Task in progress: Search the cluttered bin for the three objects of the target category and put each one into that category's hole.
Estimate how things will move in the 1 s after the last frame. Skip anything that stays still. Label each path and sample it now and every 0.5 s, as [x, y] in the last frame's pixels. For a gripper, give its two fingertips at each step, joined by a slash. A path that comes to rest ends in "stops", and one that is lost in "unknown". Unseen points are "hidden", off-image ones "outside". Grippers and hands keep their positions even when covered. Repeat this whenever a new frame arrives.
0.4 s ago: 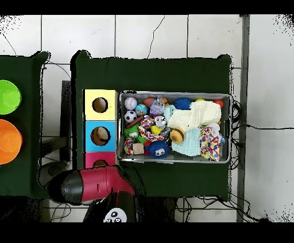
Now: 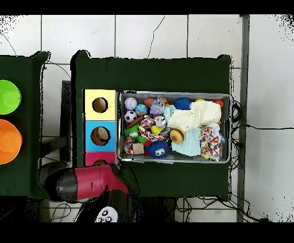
robot gripper: [113, 168]/[107, 169] [106, 161]/[100, 163] [107, 157]/[101, 158]

